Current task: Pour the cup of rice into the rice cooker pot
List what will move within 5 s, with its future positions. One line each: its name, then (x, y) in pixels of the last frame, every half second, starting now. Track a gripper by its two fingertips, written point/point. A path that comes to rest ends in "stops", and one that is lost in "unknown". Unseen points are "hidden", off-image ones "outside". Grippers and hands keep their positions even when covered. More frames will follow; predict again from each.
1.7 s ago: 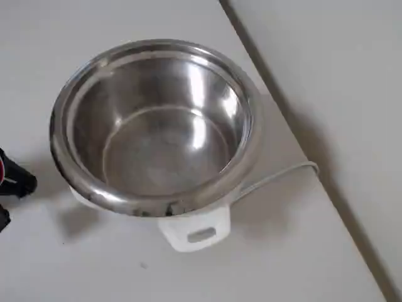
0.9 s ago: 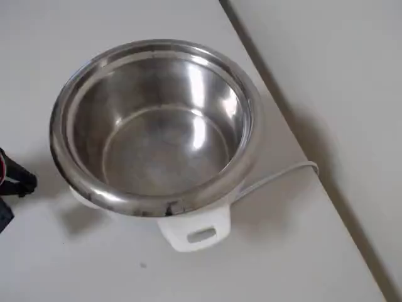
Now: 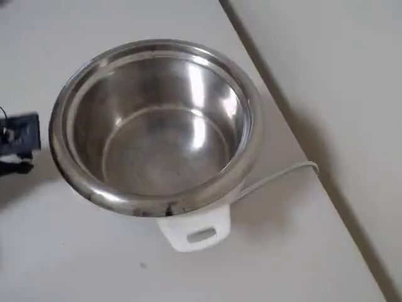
clear plastic cup: hidden hidden hidden hidden hidden hidden hidden hidden hidden (119, 4) (132, 12)
black robot gripper: (31, 167)/(19, 137) (51, 157)/(36, 125) (70, 147)/(52, 114) (90, 137)/(69, 102) (97, 132)/(78, 101) (104, 127)/(86, 101) (112, 109)/(94, 87) (121, 70)/(99, 54) (130, 31)/(105, 20) (136, 12)/(112, 1) (138, 23)/(122, 4)

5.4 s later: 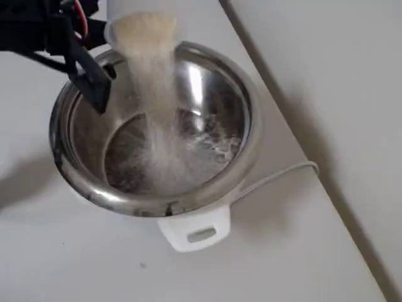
clear plastic cup: (143, 18) (144, 18) (144, 18) (145, 19) (106, 40) (87, 70) (84, 92) hidden hidden hidden hidden
black robot gripper: (139, 31)/(131, 6) (141, 29)/(130, 5) (142, 26)/(129, 3) (143, 23)/(129, 1) (113, 54)/(96, 27) (97, 88)/(80, 61) (97, 110)/(81, 83) (108, 111)/(91, 82) (90, 94)/(64, 68) (64, 74)/(27, 51) (45, 79)/(10, 60)

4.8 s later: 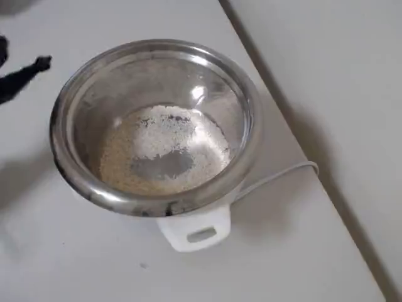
black robot gripper: (49, 62)/(5, 40) (39, 105)/(16, 89) (30, 148)/(28, 138) (40, 164)/(40, 155) (50, 180)/(52, 172) (52, 189)/(54, 182) (49, 193)/(51, 185) stops

